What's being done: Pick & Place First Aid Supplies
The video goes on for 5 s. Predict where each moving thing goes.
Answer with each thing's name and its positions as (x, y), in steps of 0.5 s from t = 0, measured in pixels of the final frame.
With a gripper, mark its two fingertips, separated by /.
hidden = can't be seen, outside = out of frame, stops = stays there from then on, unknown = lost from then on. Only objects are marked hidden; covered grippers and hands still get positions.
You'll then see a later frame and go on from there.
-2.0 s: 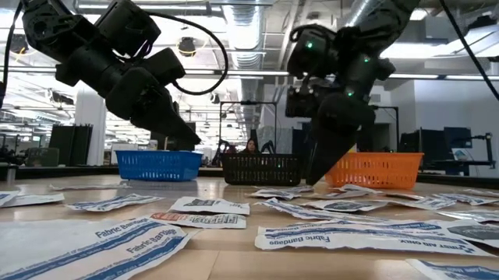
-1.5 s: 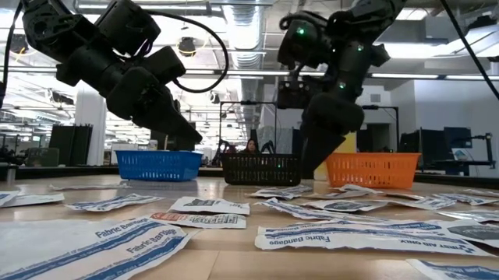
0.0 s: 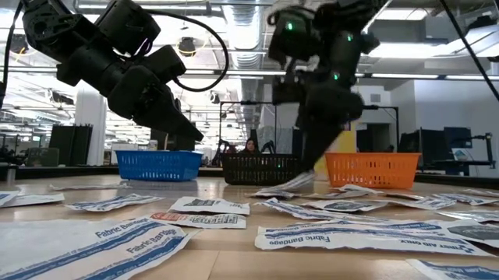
blue-striped fabric bandage packet: (289, 184) (254, 155) (218, 127) (197, 113) (185, 108) (169, 120) (150, 144) stops
robot's left gripper: (200, 137)/(199, 137) (216, 113)/(214, 108) (217, 117)/(216, 110) (217, 117)/(217, 117) (207, 125)/(207, 124) (161, 121)/(162, 121) (156, 150)/(158, 150) (171, 131)/(173, 131) (173, 131)/(173, 131) (172, 126)/(173, 126) (147, 128)/(146, 130)
robot's right gripper: (303, 168)/(303, 168) (252, 130)/(252, 130) (223, 100)/(223, 100) (219, 95)/(219, 95) (227, 104)/(228, 102) (232, 111)/(233, 109) (231, 110)/(232, 108) (231, 110)/(232, 109) (231, 110)/(232, 109) (231, 110)/(232, 109) (234, 114)/(236, 114)

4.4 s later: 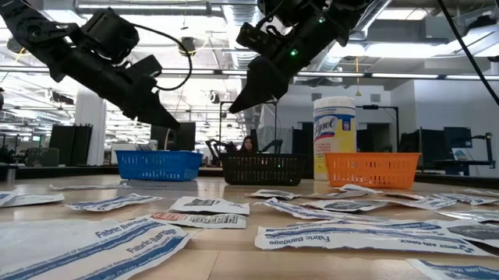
blue-striped fabric bandage packet: (146, 149) (146, 149) (149, 131) (152, 161) (151, 163) (151, 163) (151, 163) (151, 163) (151, 164) (157, 163) (167, 143)
robot's left gripper: (177, 127)/(178, 127) (147, 129)/(145, 131) (144, 148)/(142, 152) (157, 141)/(157, 144) (160, 135)/(161, 136) (137, 150)/(139, 150) (134, 165)/(139, 164) (136, 170)/(139, 168) (141, 166)/(143, 164) (143, 174)/(144, 173) (165, 137)/(165, 137)

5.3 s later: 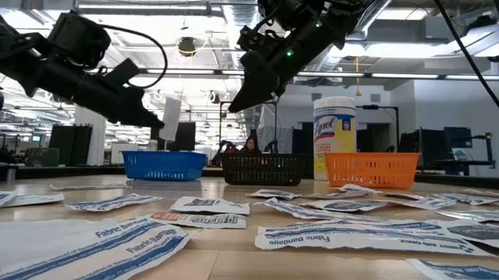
blue-striped fabric bandage packet: (170, 119) (163, 138) (156, 158) stops
robot's left gripper: (163, 126)/(163, 126) (150, 140)/(151, 140) (173, 114)/(175, 113) (167, 100)/(164, 94) (113, 169)/(112, 166) (107, 186)/(107, 184) (107, 188)/(106, 186) (104, 189)/(104, 189) (119, 178)/(119, 178) (124, 173)/(124, 173) (121, 191)/(120, 191)
robot's right gripper: (230, 109)/(233, 109) (230, 109)/(233, 109) (231, 110)/(233, 110) (272, 54)/(272, 55) (279, 68)/(279, 69) (265, 80)/(266, 80) (264, 73)/(265, 75) (261, 66)/(262, 69) (261, 61)/(261, 65) (250, 115)/(250, 118) (248, 120)/(248, 123)

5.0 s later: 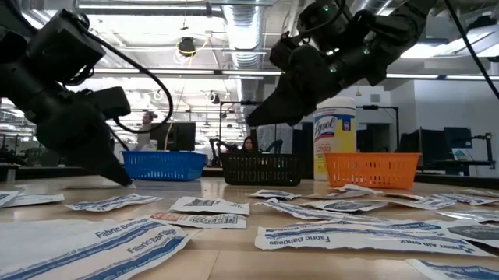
blue-striped fabric bandage packet: (98, 183) (130, 161) (159, 132) (153, 140) hidden hidden hidden hidden hidden hidden hidden
square white wipe packet: (32, 200) (32, 200) (32, 200) (32, 200) (32, 200) (32, 200) (33, 200) (43, 200) (80, 194) (116, 188) (137, 185)
blue-striped fabric bandage packet: (4, 198) (4, 198) (4, 198) (4, 198) (4, 198) (4, 198) (4, 198) (6, 199) (10, 201) (15, 204) (16, 205)
robot's left gripper: (121, 191)/(120, 191) (147, 169)/(147, 169) (173, 122)/(173, 122) (161, 131)/(162, 131) (174, 128)/(178, 127) (164, 99)/(159, 92) (73, 162)/(40, 151) (87, 200)/(63, 204) (141, 178)/(138, 184) (152, 160)/(145, 163) (147, 192)/(138, 194)

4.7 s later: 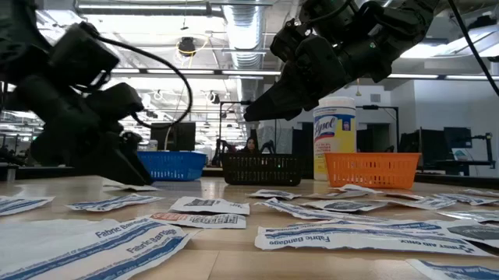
square white wipe packet: (131, 186) (141, 185) (168, 173) (215, 94) (219, 91) (222, 88) (227, 96) (232, 106) (239, 105) (240, 87) (235, 75)
robot's left gripper: (148, 184)/(138, 186) (144, 195)/(139, 196) (165, 172)/(165, 172) (214, 94)/(214, 94) (223, 81)/(223, 81) (221, 88)/(221, 89) (222, 85)/(222, 85) (222, 84)/(223, 84) (220, 93)/(222, 94) (224, 94)/(220, 88) (233, 75)/(230, 71)
robot's right gripper: (247, 112)/(245, 117) (248, 111)/(245, 116) (245, 109)/(243, 115) (231, 86)/(235, 96) (230, 82)/(234, 91) (229, 74)/(233, 84) (232, 84)/(236, 91) (235, 92)/(235, 93) (250, 96)/(250, 96) (251, 82)/(251, 82) (245, 67)/(245, 67)

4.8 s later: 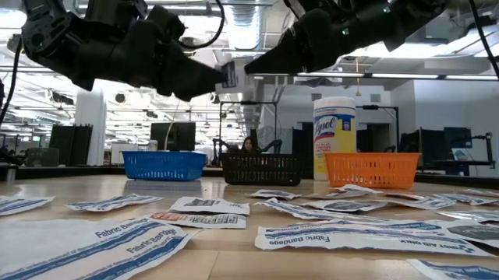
square white wipe packet: (235, 75) (235, 75) (236, 82) (236, 85) (236, 86) (236, 86) (235, 82) (241, 94) (251, 114) (265, 139) hidden
robot's left gripper: (229, 83)/(225, 78) (232, 74)/(231, 73) (232, 75)/(231, 74) (232, 74)/(231, 72) (232, 74)/(232, 74) (233, 72)/(232, 69) (236, 64)/(236, 63) (235, 75)/(235, 74) stops
robot's right gripper: (246, 69)/(246, 69) (245, 69)/(245, 69) (248, 77)/(248, 77) (249, 80)/(249, 80) (250, 81)/(249, 81) (249, 82)/(249, 82) (247, 78)/(247, 78) (252, 88)/(252, 88) (266, 116)/(266, 116) (274, 128)/(274, 128) (272, 127)/(274, 128)

